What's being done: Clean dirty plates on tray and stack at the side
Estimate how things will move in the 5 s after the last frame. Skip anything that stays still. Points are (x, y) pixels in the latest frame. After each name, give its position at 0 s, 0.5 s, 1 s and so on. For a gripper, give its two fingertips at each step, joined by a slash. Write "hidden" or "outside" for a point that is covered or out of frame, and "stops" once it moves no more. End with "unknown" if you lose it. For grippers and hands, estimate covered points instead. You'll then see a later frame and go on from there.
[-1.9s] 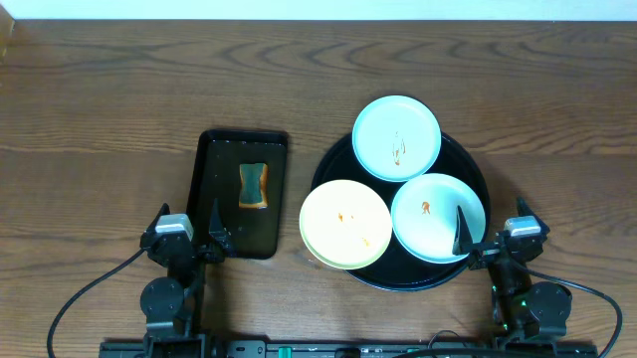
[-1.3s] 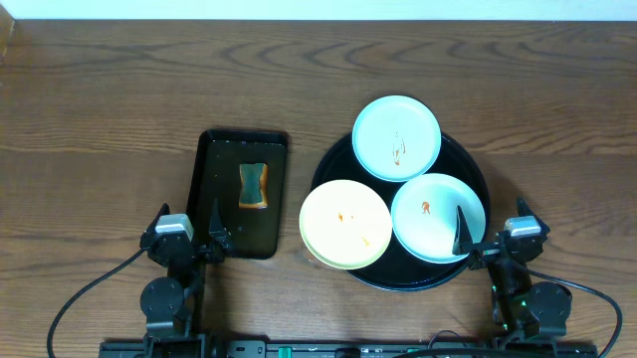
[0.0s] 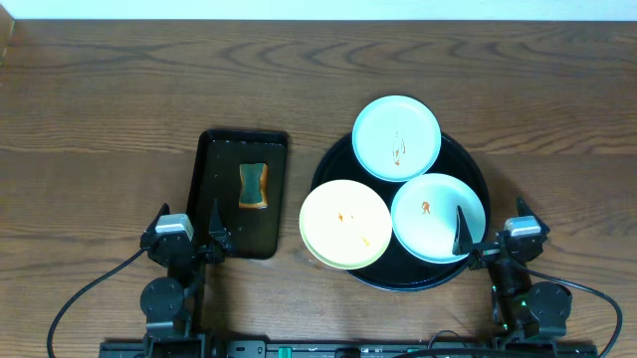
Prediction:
robot's left gripper: (168, 207)/(215, 202) (168, 207)/(215, 202) (169, 209)/(215, 203) (167, 206)/(213, 198) (174, 185)/(221, 176) (179, 161)/(225, 153) (227, 171)/(255, 170) (242, 187)/(256, 187) (244, 170)/(246, 170) (246, 185)/(248, 185) (243, 177)/(245, 177)
robot's right gripper: (460, 208)/(515, 200) (460, 208)/(515, 200) (460, 208)/(514, 202) (462, 204)/(515, 201) (455, 193)/(505, 195) (450, 190)/(498, 192) (450, 190)/(498, 192) (450, 190)/(498, 192) (450, 190)/(498, 192) (450, 190)/(498, 192) (447, 192)/(493, 193)

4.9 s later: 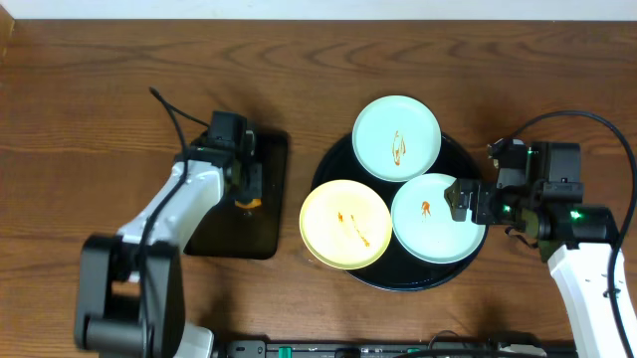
green and orange sponge: (249, 186) (241, 158) (236, 147) (234, 145) (234, 150) (234, 154) (234, 155) (241, 167) (247, 183) (260, 165) (324, 176)
yellow plate: (345, 225) (345, 225) (345, 225) (345, 224) (342, 219) (336, 207) (331, 201) stops
light blue plate: (438, 218) (438, 218) (438, 218) (438, 219) (434, 223) (426, 223) (421, 220) stops
light blue plate: (396, 138) (396, 138) (396, 138) (397, 138) (401, 138) (407, 136) stops
robot's left gripper: (245, 186)/(247, 186) (237, 156)/(239, 156) (230, 147)/(232, 147) (229, 148)/(231, 148) (229, 153)/(231, 153) (229, 159)/(231, 159) (229, 159)/(231, 159) (235, 166)/(237, 166) (242, 186)/(244, 186) (251, 175)/(253, 174) (369, 161)/(371, 161)
robot's right gripper: (447, 193)/(494, 194) (444, 190)/(484, 184) (443, 184)/(481, 174) (444, 194)/(470, 186) (453, 203)/(466, 200) (461, 208)/(463, 208) stops

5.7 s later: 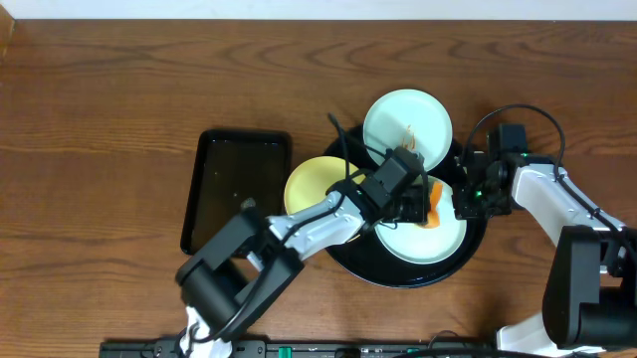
green and orange sponge: (430, 205) (397, 215) (416, 188) (430, 236) (391, 195) (370, 181) (279, 166) (251, 171) stops
yellow plate: (329, 200) (328, 200) (328, 200) (328, 199) (324, 197) (324, 197) (324, 197) (316, 187) (318, 185) (324, 184) (329, 185)
light blue plate: (420, 219) (420, 219) (419, 219) (420, 219) (415, 212) (415, 212) (415, 212) (404, 209) (401, 204) (400, 199) (433, 183)
robot's left gripper: (427, 206)/(429, 206) (392, 218)/(393, 218) (412, 188)/(414, 189) (424, 235)/(426, 236) (379, 191)/(381, 192) (362, 182)/(364, 182) (266, 162)/(268, 162) (239, 171)/(241, 170) stops
robot's right gripper: (459, 210)/(459, 210) (459, 210)/(459, 210) (459, 210)/(459, 210) (459, 210)/(459, 210) (457, 210)/(457, 210) (456, 210)/(458, 210) (449, 204)/(458, 204) (443, 206)/(443, 206) (439, 208)/(439, 208) (439, 198)/(439, 198) (473, 183)/(473, 183)

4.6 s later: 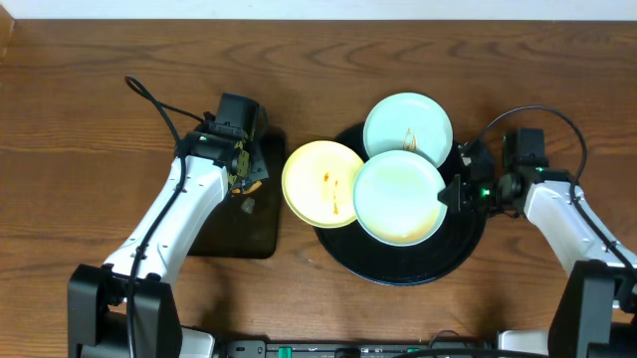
yellow plate: (325, 184) (329, 185) (329, 185) (329, 185) (329, 185) (329, 185) (329, 185) (329, 185) (329, 185) (329, 185) (344, 195)
light blue plate: (400, 198) (441, 179) (443, 176) (455, 161) (453, 163) (509, 161) (542, 170) (535, 173) stops
robot's right gripper: (441, 196)/(441, 196) (486, 177)/(486, 177) (491, 164)/(491, 164) (490, 149)/(490, 149) (493, 150)/(493, 150) (555, 172)/(555, 172) (590, 200)/(590, 200) (528, 157)/(542, 167) (395, 186)/(413, 186) (365, 194)/(377, 195) (370, 196)/(370, 196)

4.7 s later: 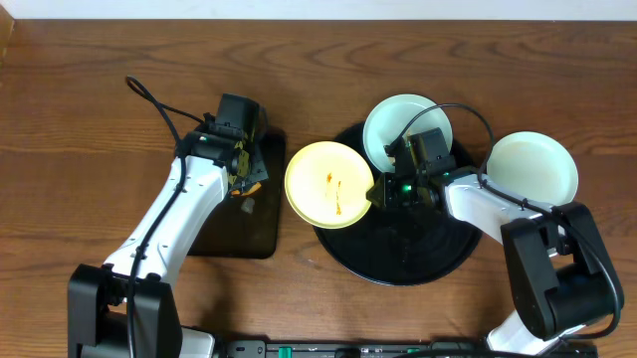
green and orange sponge: (249, 173) (255, 170) (279, 169) (362, 184) (393, 211) (408, 225) (393, 216) (355, 203) (320, 173) (295, 171) (270, 169)
yellow plate: (329, 185) (353, 202) (374, 216) (383, 222) (384, 222) (385, 222) (386, 222) (385, 222) (385, 218) (391, 200) (396, 182)
robot's left gripper: (239, 173)/(240, 173) (239, 173)/(240, 173) (274, 161)/(276, 161) (356, 184)/(358, 184) (402, 218)/(404, 218) (406, 228)/(407, 228) (388, 210)/(390, 210) (348, 220)/(350, 220) (299, 167)/(301, 167) (259, 166)/(260, 166) (252, 167)/(254, 167)
robot's right gripper: (368, 195)/(372, 195) (372, 200)/(372, 200) (423, 216)/(423, 216) (427, 223)/(427, 223) (427, 223)/(427, 223) (428, 224)/(428, 224) (429, 225)/(429, 225) (428, 225)/(428, 225) (427, 222)/(427, 222) (397, 202)/(397, 202) (425, 167)/(425, 167)

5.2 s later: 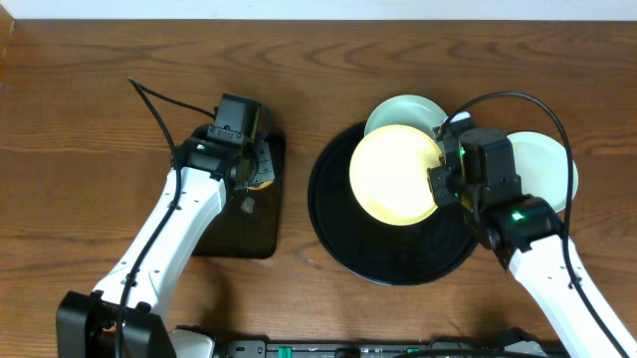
yellow plate: (398, 175) (424, 180) (436, 185) (431, 196) (431, 196) (431, 196) (431, 196) (431, 196) (418, 200) (404, 203) (395, 188)
robot's right gripper: (442, 158)/(442, 158) (460, 159)/(460, 159) (478, 148)/(478, 148) (472, 178)/(489, 173) (466, 214)/(485, 218) (456, 193)/(472, 197) (453, 195)/(460, 196) (457, 152)/(475, 151) (451, 172)/(466, 170) (449, 197)/(449, 197) (435, 185)/(435, 185)

